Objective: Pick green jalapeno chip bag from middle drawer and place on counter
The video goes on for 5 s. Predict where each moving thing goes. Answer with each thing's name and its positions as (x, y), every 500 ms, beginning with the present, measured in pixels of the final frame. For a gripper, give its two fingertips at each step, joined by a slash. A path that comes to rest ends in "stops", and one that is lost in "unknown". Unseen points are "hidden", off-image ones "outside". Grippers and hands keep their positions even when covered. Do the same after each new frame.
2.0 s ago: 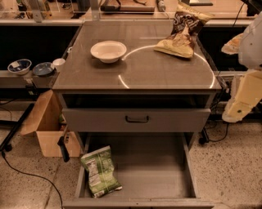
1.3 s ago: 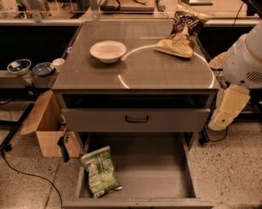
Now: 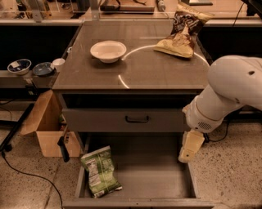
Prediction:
robot gripper: (184, 160)/(183, 110) (179, 170)/(179, 122) (180, 172)/(180, 125) (181, 172)/(181, 124) (172, 171)/(171, 127) (161, 178)/(154, 135) (154, 182)/(144, 140) (148, 184)/(139, 143) (139, 183)/(135, 144) (133, 182)/(133, 144) (133, 182)/(133, 144)

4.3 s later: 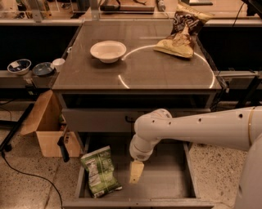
robot gripper: (133, 182)/(133, 145) (133, 182)/(133, 144) (133, 183)/(133, 145) (132, 186)/(130, 147) (126, 190)/(122, 151) (119, 196)/(117, 156) (119, 195)/(118, 155) (118, 193)/(117, 154) (114, 188)/(112, 151) (113, 186)/(111, 151) (111, 182)/(111, 154)

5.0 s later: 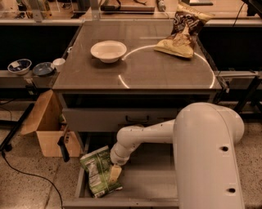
green jalapeno chip bag: (100, 172) (101, 172) (102, 173) (103, 173) (107, 174) (112, 176) (115, 178) (110, 170) (108, 164) (106, 159) (108, 154)
robot gripper: (111, 182)/(111, 154) (111, 174)/(111, 163) (112, 172)/(111, 167) (113, 172)/(113, 167) (117, 175)/(117, 170) (123, 179)/(122, 174) (126, 183)/(125, 178) (123, 171)/(122, 167) (120, 164)/(120, 159) (119, 158)/(118, 153) (121, 153)/(120, 148)

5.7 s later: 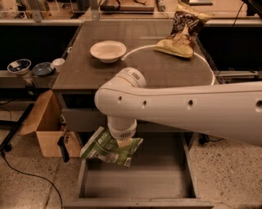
green jalapeno chip bag: (111, 148) (112, 140) (109, 128) (107, 119) (107, 120) (109, 107) (114, 92) (120, 75) (128, 51) (130, 53) (133, 45)
robot gripper: (124, 146)/(122, 141) (123, 138)/(122, 133) (122, 125)/(120, 120) (121, 114)/(119, 110) (121, 115)/(120, 110) (126, 102)/(124, 97) (132, 87)/(129, 82) (138, 69)/(135, 64) (146, 44)/(143, 40) (147, 47)/(144, 42) (148, 39)/(145, 35)

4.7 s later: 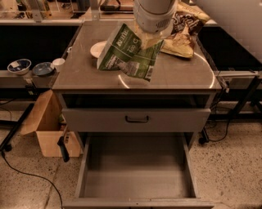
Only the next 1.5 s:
green jalapeno chip bag: (130, 53) (134, 41) (136, 33) (137, 33)
robot gripper: (147, 47)/(144, 42) (149, 35)/(146, 31) (149, 27)/(146, 23) (150, 27)/(147, 23)

